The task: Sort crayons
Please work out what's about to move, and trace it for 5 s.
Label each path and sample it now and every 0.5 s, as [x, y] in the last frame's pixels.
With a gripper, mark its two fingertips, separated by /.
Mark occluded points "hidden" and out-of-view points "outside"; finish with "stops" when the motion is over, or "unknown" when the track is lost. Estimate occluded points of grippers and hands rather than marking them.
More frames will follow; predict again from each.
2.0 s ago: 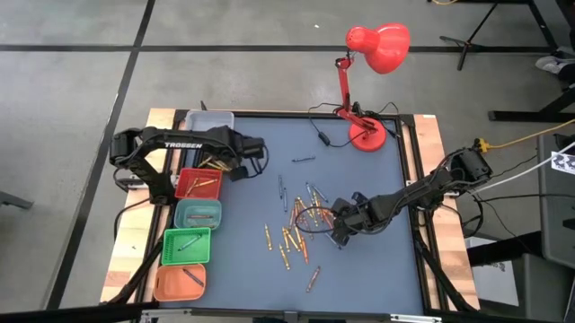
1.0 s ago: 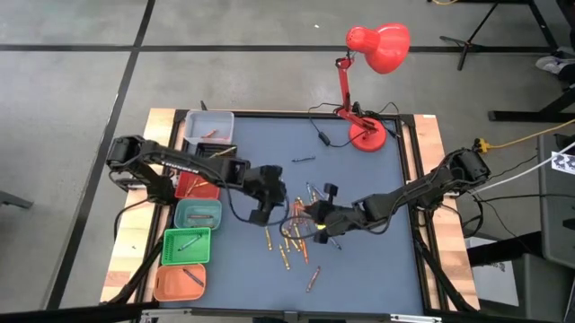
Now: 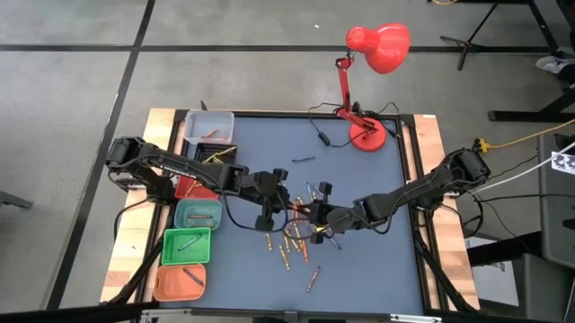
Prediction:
red crayon: [294, 207] [293, 206] hidden hidden hidden [208, 136] hidden [210, 136] stops
robot's left gripper: [293, 207]/[293, 208] [291, 206]/[291, 207] [261, 156]/[261, 157] [224, 124]/[225, 125] [214, 117]/[215, 119] [228, 129]/[232, 132] [248, 167]/[252, 170] [251, 206]/[256, 208] [266, 234]/[271, 235] stops

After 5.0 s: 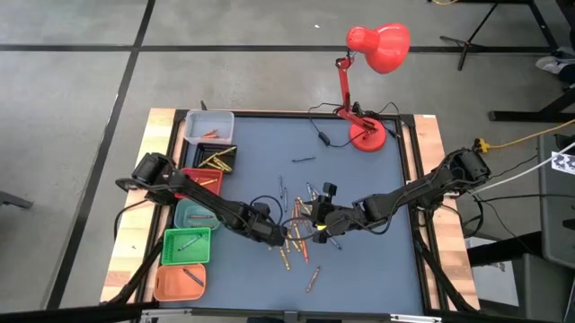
yellow crayon: [268, 237] hidden hidden hidden hidden hidden [221, 156] stops
robot's left gripper: [266, 234]/[270, 235] [265, 233]/[268, 234] [265, 232]/[265, 232] [259, 193]/[260, 193] [238, 153]/[239, 154] [225, 147]/[225, 147] [222, 143]/[222, 144] [221, 139]/[224, 143] stops
robot's right gripper: [302, 213]/[304, 204] [302, 213]/[304, 204] [302, 213]/[304, 204] [303, 213]/[305, 204] [305, 213]/[307, 204] [309, 227]/[309, 218] [317, 242]/[315, 233] [323, 259]/[318, 250] [325, 272]/[320, 263] [325, 272]/[320, 263] [320, 274]/[316, 266]

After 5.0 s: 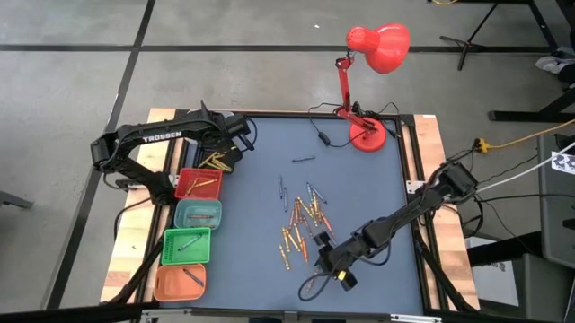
brown crayon: [313, 279] [313, 279] [312, 277] [308, 271] [294, 249] [259, 225] [220, 217] [215, 214] [209, 212] [206, 213] [200, 211]
robot's left gripper: [223, 138]/[226, 143] [223, 138]/[226, 142] [226, 138]/[229, 142] [236, 147]/[238, 152] [236, 162]/[238, 168] [233, 174]/[234, 180] stops
robot's right gripper: [320, 274]/[316, 266] [319, 275]/[314, 266] [317, 272]/[316, 270] [314, 267]/[314, 265] [302, 248]/[302, 246] [269, 224]/[268, 223] [228, 212]/[227, 211] [218, 208]/[218, 206] [219, 209]/[219, 208] [220, 211]/[219, 203] [242, 224]/[240, 215]

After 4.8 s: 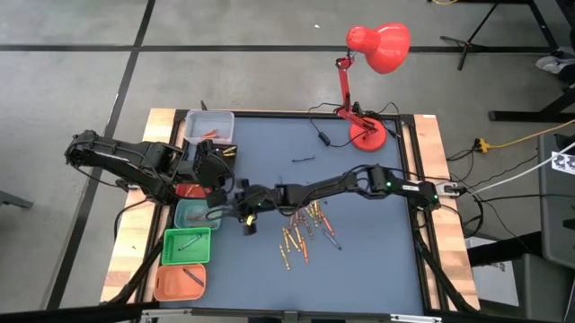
orange crayon: [284, 257] [284, 257] [284, 257] [284, 257] [287, 255] [289, 254] [289, 254] [273, 236] [261, 223] hidden hidden
robot's left gripper: [233, 170]/[234, 176] [237, 176]/[238, 181] [259, 202]/[259, 208] [283, 239]/[282, 245] [284, 247]/[283, 252] [283, 250]/[281, 254] [282, 251]/[282, 252] [270, 243]/[270, 244] [247, 206]/[247, 207] [210, 184]/[210, 185] [203, 180]/[203, 180]
robot's right gripper: [226, 216]/[225, 207] [266, 230]/[263, 222] [298, 232]/[295, 224] [332, 219]/[332, 211] [341, 216]/[342, 208] [334, 224]/[336, 216] [330, 236]/[332, 227] stops

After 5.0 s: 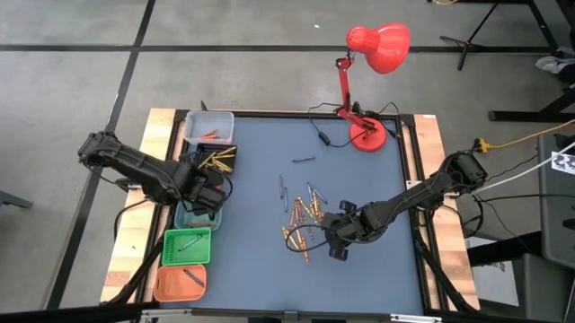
blue crayon: hidden hidden [332, 240] [332, 240] [330, 241] [329, 241] [325, 241] [308, 235] [282, 227] [276, 224] [274, 222]
robot's left gripper: [203, 180]/[203, 180] [195, 180]/[195, 180] [193, 179]/[195, 184] [206, 184]/[208, 189] [211, 185]/[213, 190] [228, 190]/[231, 195] [251, 197]/[253, 202] [263, 214]/[263, 220] stops
robot's right gripper: [330, 236]/[332, 228] [330, 236]/[332, 228] [334, 245]/[336, 238] [334, 247]/[337, 239] [334, 245]/[337, 238] [335, 243]/[336, 242] [331, 246]/[331, 245] [312, 234]/[313, 233] [280, 227]/[280, 226] [279, 224]/[279, 223] [280, 223]/[280, 221]

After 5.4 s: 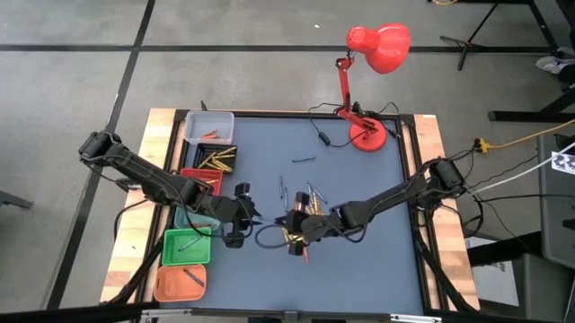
blue crayon: [271, 221] [270, 220] [270, 220] hidden hidden [188, 283] [183, 286] [180, 288] stops
robot's left gripper: [263, 218]/[262, 224] [265, 218]/[265, 224] [265, 220]/[265, 220] [265, 220]/[265, 221] [251, 237]/[251, 238] [201, 270]/[201, 270] [187, 278]/[188, 280] [204, 266]/[206, 270] [226, 246]/[227, 251] [228, 242]/[230, 247] [230, 239]/[231, 245]
robot's right gripper: [276, 222]/[276, 220] [275, 220]/[275, 219] [275, 221]/[275, 220] [274, 223]/[275, 220] [278, 228]/[279, 218] [283, 233]/[284, 223] [283, 233]/[284, 223] [288, 231]/[289, 221] [302, 220]/[307, 212] [301, 227]/[306, 219] [302, 225]/[305, 221]

